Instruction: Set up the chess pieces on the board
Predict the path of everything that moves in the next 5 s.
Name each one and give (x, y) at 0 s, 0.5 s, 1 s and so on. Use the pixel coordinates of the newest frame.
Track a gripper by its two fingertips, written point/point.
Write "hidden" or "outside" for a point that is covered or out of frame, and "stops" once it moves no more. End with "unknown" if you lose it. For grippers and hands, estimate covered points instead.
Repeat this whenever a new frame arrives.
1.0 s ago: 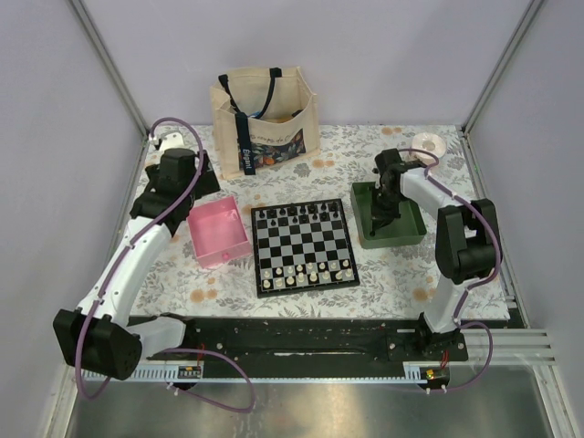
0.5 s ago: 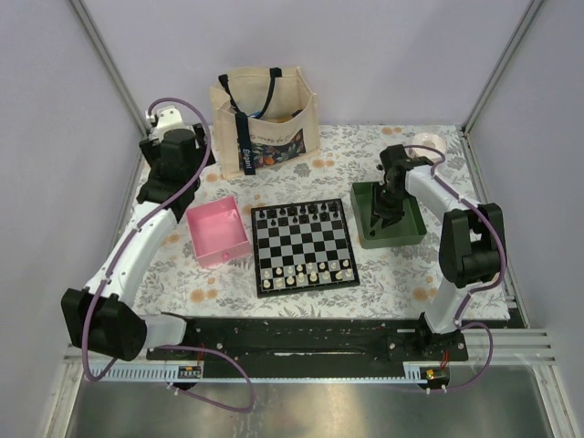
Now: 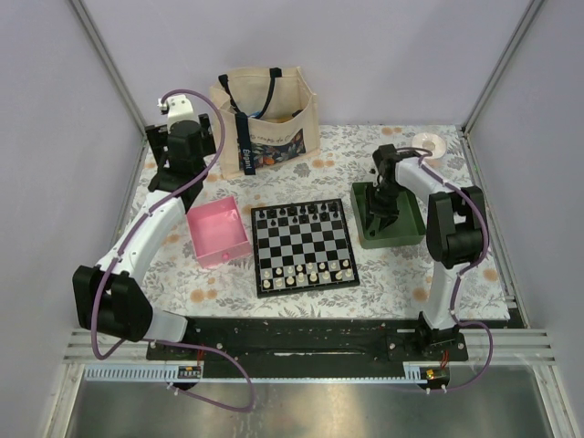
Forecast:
robot's left gripper: (163, 144)/(198, 135) (161, 146)/(196, 138) (162, 148)/(197, 140) (162, 162)/(198, 155) (158, 185)/(193, 177) (155, 190)/(191, 180) stops
robot's right gripper: (368, 228)/(380, 229) (370, 233)/(378, 234) (374, 232)/(374, 232) (378, 200)/(378, 200) (322, 194)/(322, 194) (282, 203)/(282, 203) (269, 225)/(269, 225) stops

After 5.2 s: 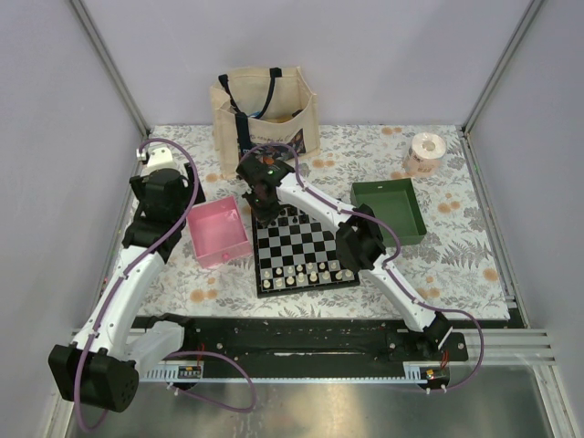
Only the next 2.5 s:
robot's left gripper: (157, 194)/(191, 184) (157, 194)/(192, 185) (158, 194)/(193, 185) (161, 193)/(195, 185) (170, 195)/(203, 186) (173, 197)/(206, 187)
robot's right gripper: (264, 225)/(265, 225) (262, 226)/(267, 224) (256, 217)/(263, 214) (265, 200)/(276, 195) (377, 191)/(404, 195) (431, 174)/(460, 191)

